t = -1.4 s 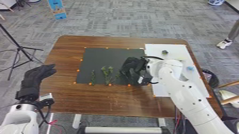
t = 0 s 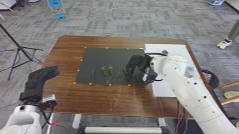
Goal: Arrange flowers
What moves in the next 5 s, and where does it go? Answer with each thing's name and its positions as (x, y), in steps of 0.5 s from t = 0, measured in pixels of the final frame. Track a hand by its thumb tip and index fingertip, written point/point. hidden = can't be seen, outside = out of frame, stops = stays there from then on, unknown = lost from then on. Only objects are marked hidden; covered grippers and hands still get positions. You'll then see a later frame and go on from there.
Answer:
white flower: hidden hidden hidden hidden (169, 67) (169, 67) (169, 67) (169, 66) (166, 62) (152, 51) (117, 39)
left robot hand: (59, 73)/(58, 67) (59, 73)/(58, 67) (55, 72)/(54, 66) (51, 71)/(50, 65) (49, 71)/(47, 65) (49, 72)/(47, 66) (49, 72)/(48, 65) (50, 71)/(49, 65) (44, 70)/(42, 64) (35, 70)/(34, 63) (32, 67)/(31, 60)
right robot hand: (129, 75)/(125, 70) (128, 60)/(123, 57) (142, 64)/(142, 58) (157, 67)/(160, 60) (166, 72)/(170, 62) (168, 75)/(171, 66) (168, 73)/(169, 64) (167, 71)/(168, 63) (165, 66)/(164, 59) (150, 55)/(150, 48) (116, 44)/(116, 37)

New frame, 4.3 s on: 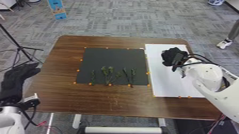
white flower: (165, 61) (131, 38) (94, 41) (83, 61) (76, 65) (70, 66) (73, 63) (78, 64) (81, 66) (86, 71) (89, 71)
left robot hand: (40, 70)/(38, 64) (28, 69)/(28, 62) (37, 63)/(36, 58) (39, 61)/(38, 55) (42, 62)/(41, 56) (44, 61)/(44, 55) (46, 61)/(45, 56) (49, 60)/(48, 54) (52, 56)/(50, 50) (51, 56)/(50, 50) (48, 60)/(47, 54)
right robot hand: (163, 63)/(162, 57) (130, 42)/(131, 35) (94, 47)/(94, 39) (83, 66)/(80, 58) (77, 69)/(73, 61) (70, 70)/(68, 62) (73, 68)/(71, 60) (78, 69)/(76, 61) (79, 70)/(77, 61) (80, 70)/(79, 60) (83, 71)/(82, 60)

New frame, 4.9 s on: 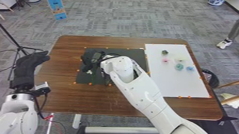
white flower: (89, 71) (90, 70) (85, 69) (84, 69) (83, 73) (78, 75) stops
left robot hand: (49, 58)/(48, 52) (45, 67)/(43, 62) (45, 71)/(44, 66) (43, 72)/(42, 67) (43, 72)/(42, 67) (45, 70)/(44, 65) (44, 70)/(43, 65) (43, 69)/(41, 63) (40, 69)/(38, 63) (37, 70)/(36, 65) (34, 74)/(33, 70)
right robot hand: (83, 71)/(82, 60) (83, 71)/(82, 60) (79, 69)/(82, 57) (77, 68)/(83, 58) (75, 67)/(83, 58) (76, 68)/(83, 58) (73, 68)/(77, 61) (67, 73)/(69, 68) (76, 74)/(77, 69) (84, 75)/(84, 69) (73, 82)/(72, 72)

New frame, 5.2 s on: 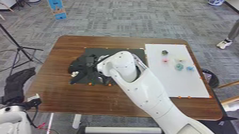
left robot hand: (35, 73)/(34, 68) (38, 65)/(38, 60) (39, 64)/(39, 59) (41, 64)/(40, 59) (38, 67)/(38, 63) (35, 73)/(35, 68) (39, 70)/(38, 65) stops
right robot hand: (71, 83)/(69, 72) (65, 83)/(62, 73) (61, 80)/(59, 71) (64, 83)/(62, 73) (76, 76)/(75, 66) (93, 55)/(94, 48) (123, 42)/(119, 39) (143, 47)/(141, 40) (160, 53)/(159, 42) (166, 55)/(165, 46) (176, 59)/(170, 53)

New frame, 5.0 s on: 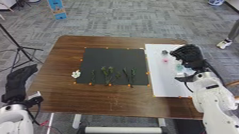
left robot hand: (37, 69)/(37, 65) (37, 69)/(36, 65) (37, 69)/(36, 64) (37, 69)/(36, 64) (37, 70)/(36, 66) (37, 70)/(36, 65) (37, 68)/(36, 63) (34, 65)/(33, 60) (32, 66)/(31, 61) (33, 68)/(31, 62) (33, 68)/(31, 62)
right robot hand: (176, 59)/(170, 53) (186, 66)/(175, 58) (190, 68)/(177, 58) (168, 67)/(158, 57) (114, 66)/(111, 62) (77, 89)/(76, 84) (71, 78)/(68, 70) (70, 81)/(66, 72) (60, 82)/(55, 73) (57, 78)/(53, 68) (65, 72)/(61, 62)

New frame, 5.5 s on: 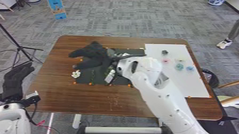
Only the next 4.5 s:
white flower: (76, 74) (76, 74) (76, 74) (76, 74) (77, 74) (80, 74) (83, 74) stops
left robot hand: (34, 68)/(31, 63) (52, 71)/(50, 66) (61, 65)/(59, 60) (70, 67)/(68, 63) (75, 66)/(73, 62) (80, 67)/(78, 62) (82, 64)/(80, 60) (67, 60)/(65, 54) (47, 65)/(47, 56) (44, 70)/(44, 61)
right robot hand: (73, 67)/(69, 56) (129, 35)/(124, 30) (137, 46)/(133, 41) (136, 46)/(132, 40) (134, 46)/(130, 40) (133, 46)/(129, 40) (132, 47)/(128, 41) (138, 52)/(137, 44) (155, 62)/(160, 53) (165, 68)/(174, 61)

